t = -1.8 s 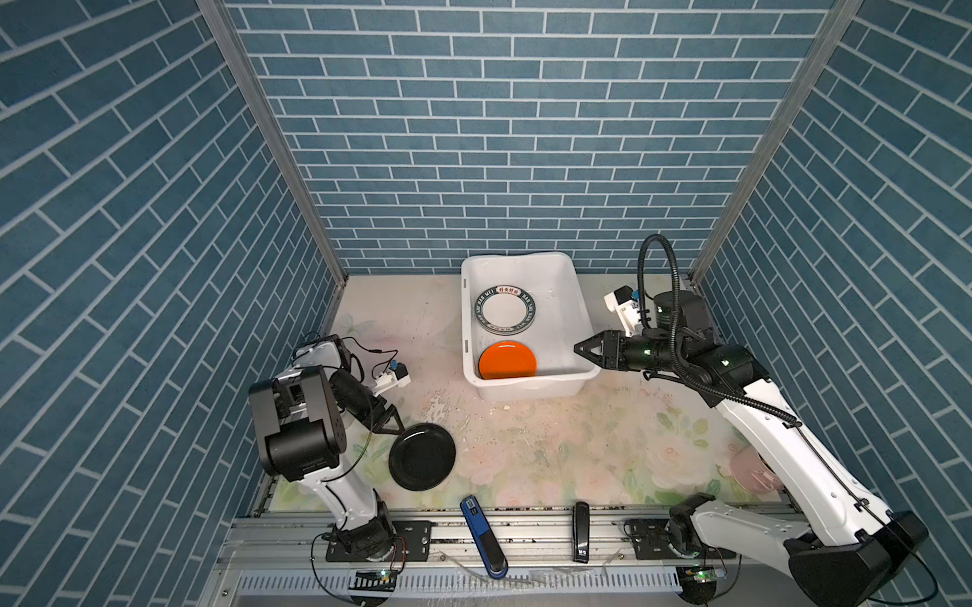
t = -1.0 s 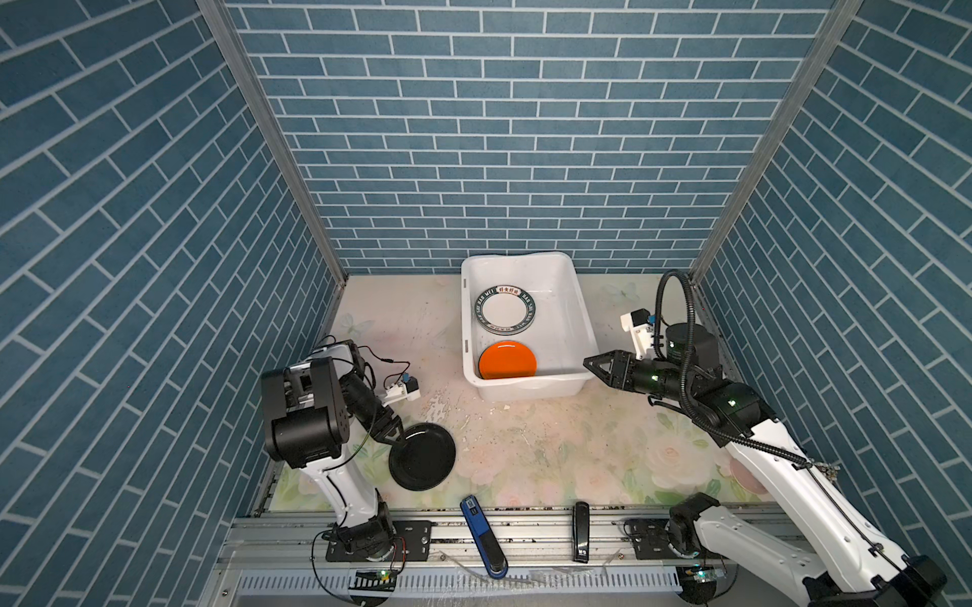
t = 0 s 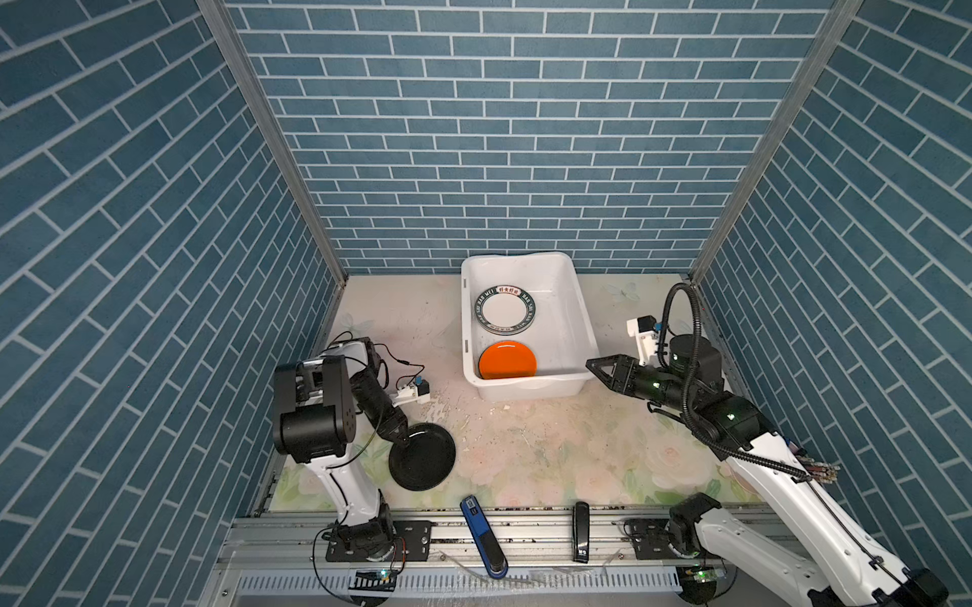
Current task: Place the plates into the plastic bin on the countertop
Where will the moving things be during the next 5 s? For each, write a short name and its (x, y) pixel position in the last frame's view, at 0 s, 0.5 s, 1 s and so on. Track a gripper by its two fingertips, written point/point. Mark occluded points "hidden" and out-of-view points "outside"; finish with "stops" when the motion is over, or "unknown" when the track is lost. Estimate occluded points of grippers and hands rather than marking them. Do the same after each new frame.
black plate: (422, 457) (422, 457) (423, 458) (421, 462) (418, 455) (413, 420) (409, 398) (416, 360) (437, 354) (444, 354) (451, 354)
robot's left gripper: (402, 438)/(407, 446) (403, 439)/(408, 445) (404, 439)/(407, 443) (405, 439)/(406, 441) (403, 431)/(404, 432) (395, 395)/(396, 397) (389, 372)/(390, 374) (395, 335)/(396, 337) (416, 328)/(417, 330) (426, 328)/(427, 330) (431, 328)/(432, 330)
robot's right gripper: (588, 362)/(595, 365) (589, 365)/(595, 368) (589, 366)/(595, 368) (589, 365)/(595, 368) (589, 365)/(595, 368) (586, 357)/(593, 360) (568, 347)/(575, 350) (513, 353)/(523, 353) (489, 356)/(500, 354) stops

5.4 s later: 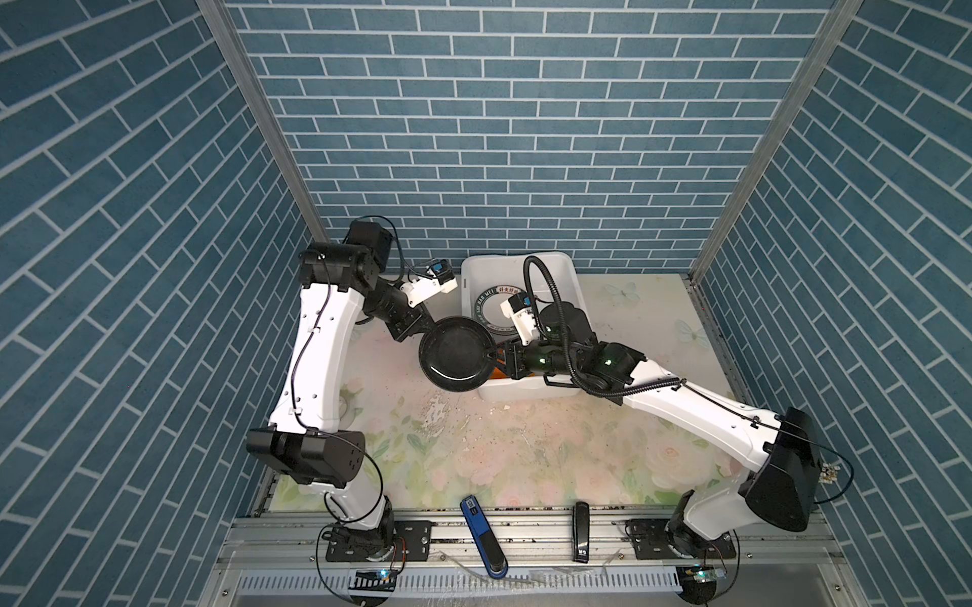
black plate: (457, 354) (458, 357) (460, 359) (499, 334) (535, 304) (540, 298) (524, 324) (519, 341) (519, 350) (517, 354) (513, 357)
robot's left gripper: (433, 328)/(435, 330) (435, 332)/(436, 334) (428, 331)/(441, 347) (419, 320)/(438, 341) (422, 290)/(447, 309) (418, 289)/(448, 306) (424, 277)/(455, 293) (431, 270)/(462, 284) (421, 267)/(452, 275) stops
robot's right gripper: (483, 354)/(490, 352) (486, 354)/(487, 353) (486, 355)/(487, 354) (516, 340)/(518, 340) (567, 297)/(568, 297) (563, 300)/(565, 301) (543, 324)/(544, 324) (541, 339)/(542, 339) (539, 345)/(540, 345) (537, 349)/(538, 349) (536, 358)/(540, 359)

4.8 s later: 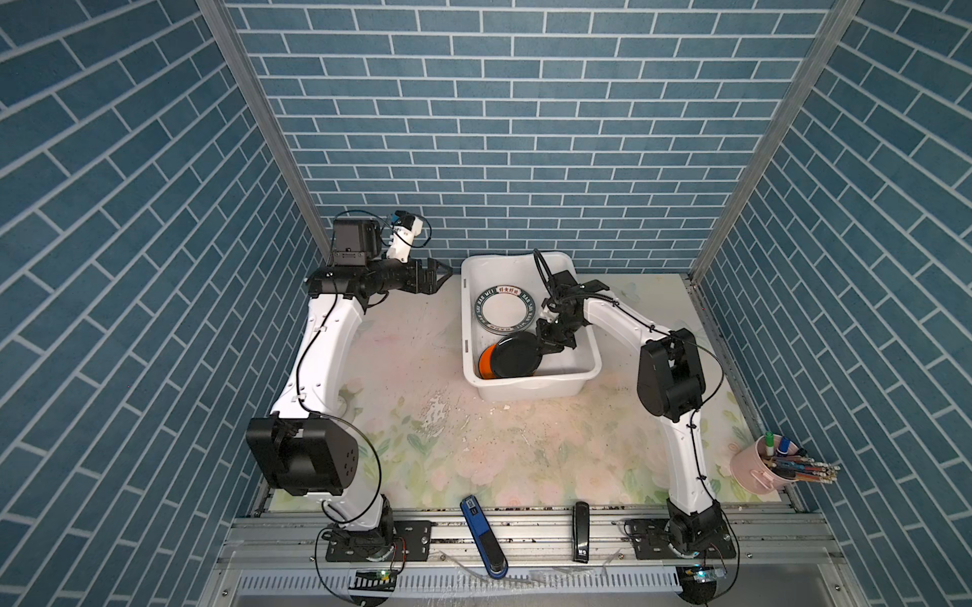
robot's left gripper: (421, 265)/(451, 271) (423, 265)/(452, 270) (423, 265)/(452, 270) (424, 267)/(453, 272) (425, 268)/(454, 272) (417, 268)/(449, 273) (379, 268)/(418, 270) (347, 287)/(391, 286) (351, 336)/(394, 334) (364, 363)/(404, 360) (376, 363)/(414, 364)
robot's right gripper: (535, 353)/(538, 354) (535, 357)/(541, 359) (534, 356)/(540, 358) (531, 358)/(536, 359) (530, 358)/(538, 359) (534, 322)/(546, 325) (566, 258)/(582, 264) (604, 277)/(633, 288) (651, 322)/(685, 334) (666, 345)/(703, 357) (666, 355)/(703, 367)

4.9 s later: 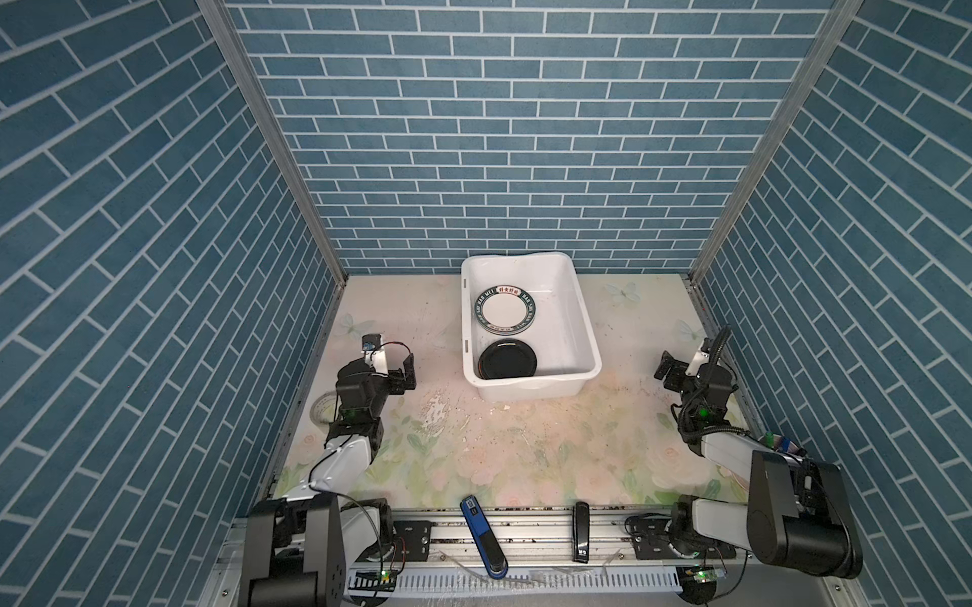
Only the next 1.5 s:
robot's right gripper: (666, 353)/(703, 365) (662, 367)/(698, 377) (656, 351)/(692, 360) (646, 357)/(681, 362)

